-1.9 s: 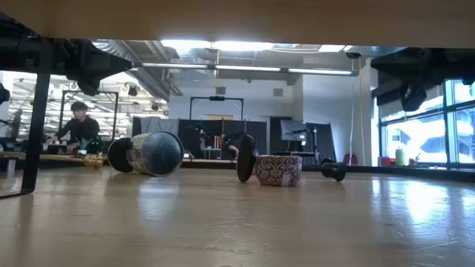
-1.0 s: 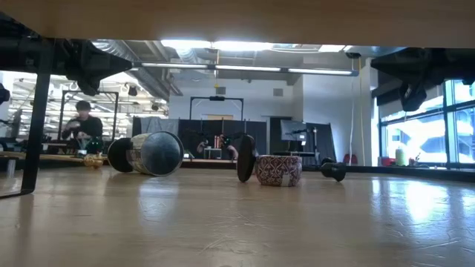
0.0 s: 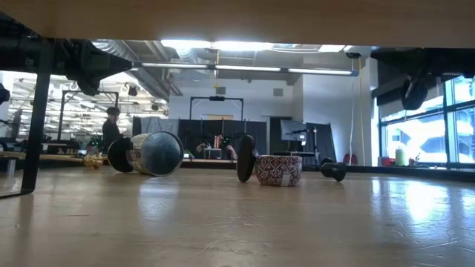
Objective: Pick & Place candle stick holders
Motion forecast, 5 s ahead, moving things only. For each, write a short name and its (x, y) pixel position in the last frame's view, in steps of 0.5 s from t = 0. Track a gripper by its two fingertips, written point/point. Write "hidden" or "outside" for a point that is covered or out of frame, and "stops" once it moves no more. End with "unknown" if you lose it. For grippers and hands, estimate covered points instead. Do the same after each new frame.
left gripper: (133, 66)/(131, 63) (133, 66)/(131, 63) (127, 42)/(125, 39) outside outside outside outside outside (147, 94)/(155, 86) (143, 121)/(151, 111) (142, 132)/(149, 120)
right gripper: (370, 56)/(371, 53) (372, 32)/(374, 28) outside outside outside outside outside outside outside outside outside

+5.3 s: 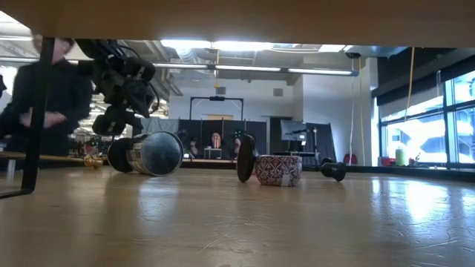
silver candle jar with floral label: (155, 154) (156, 154) (158, 154) (161, 154) (162, 154) (165, 154) (173, 154) (171, 154) (165, 154) (160, 154) (161, 154)
left gripper: (142, 130)/(149, 118) (144, 136)/(151, 124) (147, 139)/(154, 126) (151, 139)/(155, 126) (150, 140)/(153, 127) (147, 141)/(154, 129) (143, 140)/(160, 131) (143, 134)/(160, 125) (139, 121)/(150, 111) (130, 124)/(139, 110) (130, 136)/(141, 116)

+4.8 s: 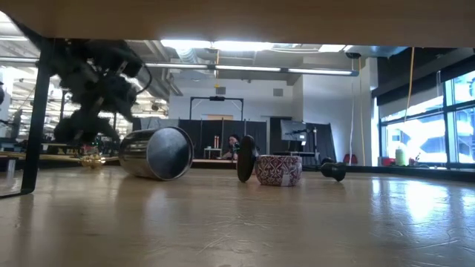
silver candle jar with floral label: (157, 154) (167, 154) (174, 154) (179, 154) (184, 155) (190, 154) (191, 154) (192, 154) stops
left gripper: (120, 141)/(134, 122) (141, 133)/(150, 111) (145, 136)/(156, 115) (152, 136)/(164, 117) (162, 136)/(175, 116) (170, 131)/(176, 118) (170, 131)/(175, 119) (172, 130)/(177, 117) (171, 127)/(177, 114) (166, 136)/(172, 124) (166, 136)/(173, 124)
right gripper: outside outside outside outside outside outside outside (271, 66)/(273, 62) (244, 88)/(240, 83) (245, 94)/(242, 90) (240, 112)/(235, 107)

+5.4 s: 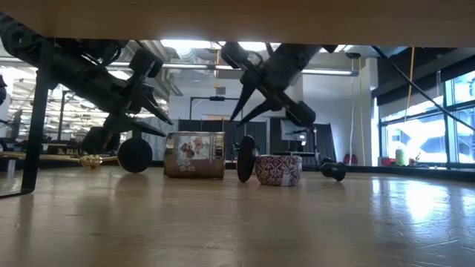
silver candle jar with floral label: (194, 155) (196, 154) (198, 153) (200, 153) (198, 151) (196, 149) (193, 142) (182, 142) (183, 132) (181, 128) (177, 131)
red and white patterned candle tin: (278, 171) (278, 171) (278, 171) (281, 171) (285, 171) stops
left gripper: (166, 136)/(173, 125) (171, 134)/(177, 124) (175, 131)/(182, 123) (178, 131)/(184, 122) (178, 129)/(186, 123) (181, 123)/(186, 120) (187, 114)/(192, 111) (179, 114)/(185, 111) (179, 103)/(185, 100) (179, 99)/(185, 96) (177, 102)/(182, 99)
right gripper: (237, 127)/(230, 121) (237, 131)/(230, 126) (238, 135)/(231, 131) (231, 145)/(224, 140) (229, 148)/(222, 142) (229, 148)/(222, 142) (217, 133)/(212, 127) (216, 124)/(210, 118) (218, 122)/(211, 117) stops

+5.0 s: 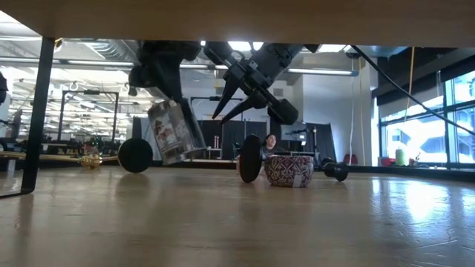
silver candle jar with floral label: (177, 131) (173, 144) (171, 148) stops
left gripper: (177, 102)/(182, 99) (170, 93)/(177, 86) (160, 80)/(166, 72) (154, 76)/(159, 73) (185, 54)/(190, 52) outside outside (180, 65)/(185, 63) (183, 75)/(193, 59) (189, 84)/(199, 72) (184, 99)/(195, 95)
right gripper: (220, 124)/(212, 119) (218, 122)/(211, 116) (225, 87)/(219, 81) outside outside outside outside outside outside outside outside

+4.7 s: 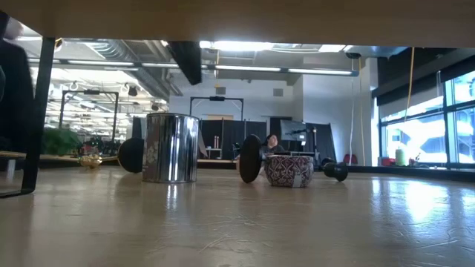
left gripper: (193, 85)/(200, 83) (177, 105)/(194, 100) (161, 113)/(199, 106) (154, 120)/(194, 116) (155, 126)/(194, 127) (157, 128)/(193, 131) (159, 128)/(194, 131) (159, 135)/(192, 141) (158, 143)/(190, 155) (158, 139)/(194, 151) (158, 139)/(194, 151)

